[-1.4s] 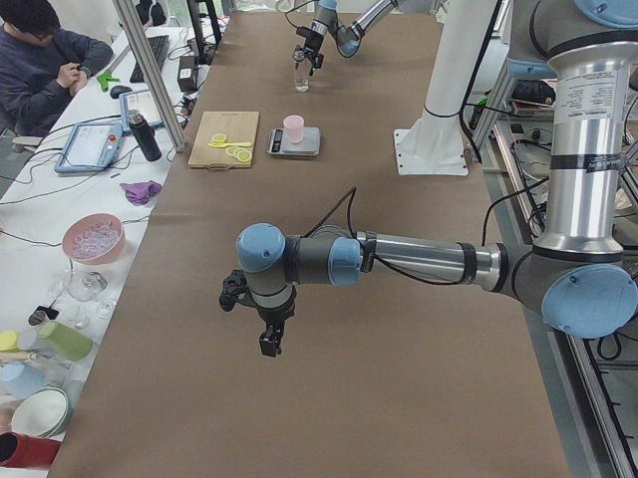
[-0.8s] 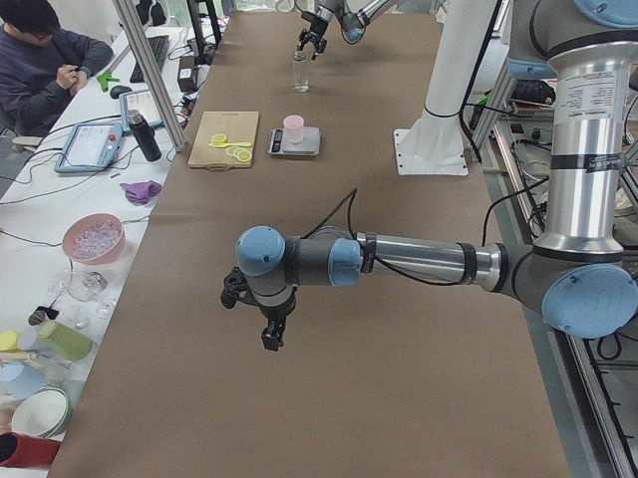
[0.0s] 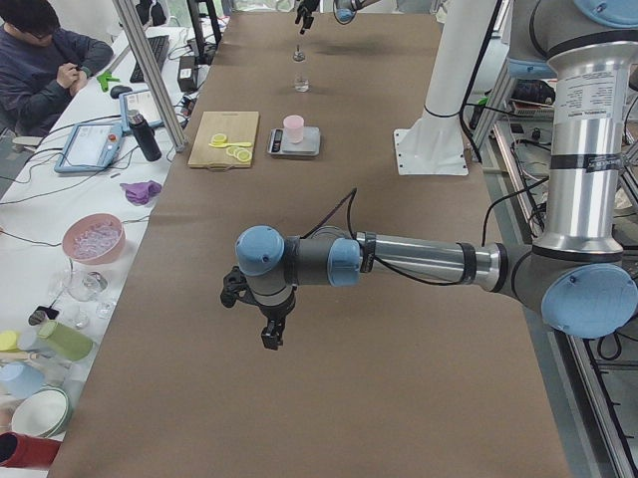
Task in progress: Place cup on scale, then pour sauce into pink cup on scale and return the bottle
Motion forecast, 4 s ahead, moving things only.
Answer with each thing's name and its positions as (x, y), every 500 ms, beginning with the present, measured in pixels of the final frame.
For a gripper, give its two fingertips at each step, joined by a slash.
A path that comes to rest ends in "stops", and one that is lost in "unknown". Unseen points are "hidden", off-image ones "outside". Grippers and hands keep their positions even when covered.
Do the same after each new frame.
robot's right gripper: (302, 39)/(298, 30) (287, 25)/(286, 17) (282, 14)/(285, 6) (299, 14)/(303, 6) (306, 16)/(310, 8) stops

